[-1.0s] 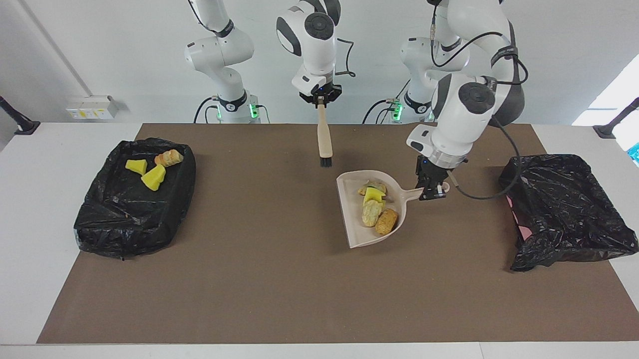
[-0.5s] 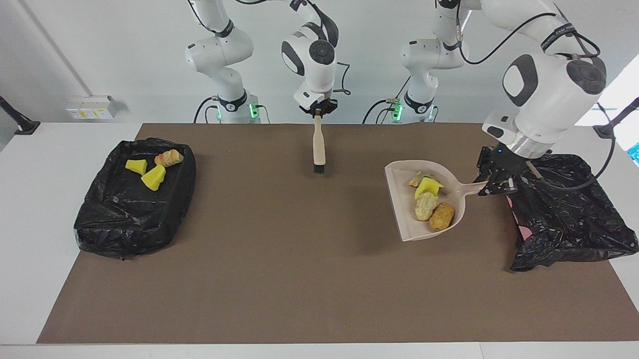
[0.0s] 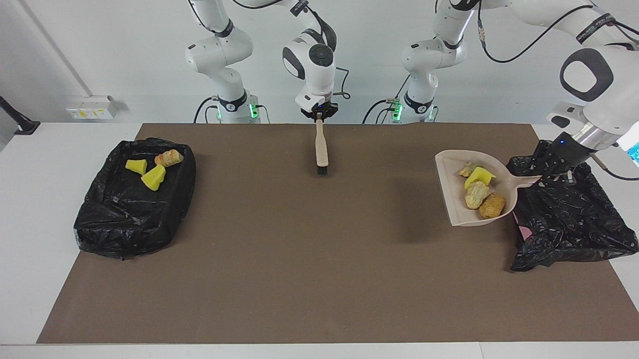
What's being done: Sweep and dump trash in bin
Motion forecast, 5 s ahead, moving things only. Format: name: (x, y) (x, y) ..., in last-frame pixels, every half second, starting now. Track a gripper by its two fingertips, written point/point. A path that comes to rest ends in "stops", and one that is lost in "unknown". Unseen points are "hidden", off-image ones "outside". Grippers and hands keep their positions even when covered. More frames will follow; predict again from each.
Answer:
beige dustpan: (478, 186) (527, 180) (563, 182) (596, 184) (610, 179) (614, 176) (591, 184) (543, 197) (491, 203) (437, 199) (388, 190)
yellow food wedge: (478, 177) (526, 170) (552, 171) (574, 175) (551, 179) (540, 181) hidden hidden (539, 182) stops
brown bread roll: (492, 205) (544, 196) (578, 195) (609, 195) (578, 199) (564, 200) hidden (564, 200) stops
golden croissant: (476, 194) (526, 187) (555, 188) (579, 191) (559, 206) (549, 211) (549, 211) hidden (549, 211) stops
small golden pastry: (471, 171) (518, 165) (548, 164) (575, 165) (544, 167) (530, 168) stops
robot's left gripper: (530, 179)/(535, 188) (578, 167)/(584, 175) (630, 155)/(638, 163) outside outside outside (637, 132)/outside (562, 146)/(575, 149) (494, 156)/(506, 157) (429, 153)/(439, 153) (383, 143)/(393, 144)
robot's right gripper: (316, 121)/(322, 121) (313, 123)/(321, 123) (303, 127)/(327, 127) (281, 138)/(307, 141) (261, 148)/(290, 153) (239, 151)/(269, 155) (179, 151)/(212, 156) (141, 114)/(176, 118) (134, 110)/(169, 114) (138, 111)/(173, 114) (140, 111)/(176, 114)

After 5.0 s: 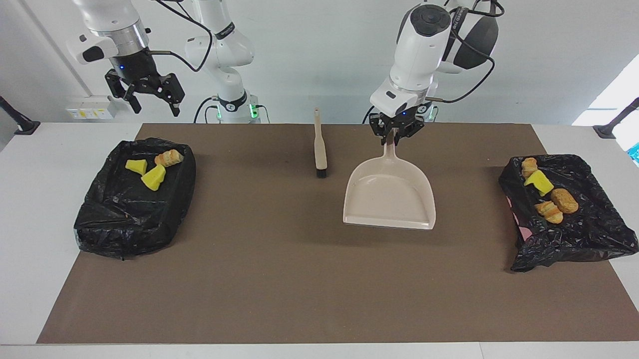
beige dustpan: (389, 189) (360, 196) (335, 216) (327, 225) stops
robot's left gripper: (384, 143)/(394, 144) (358, 152)/(368, 153) (335, 175)/(344, 176) (327, 185)/(336, 186) (330, 188)/(349, 188) (360, 185)/(389, 183) (400, 185)/(431, 182) (444, 171)/(476, 170) (474, 152)/(508, 154) (481, 140)/(516, 141) (480, 137)/(515, 138)

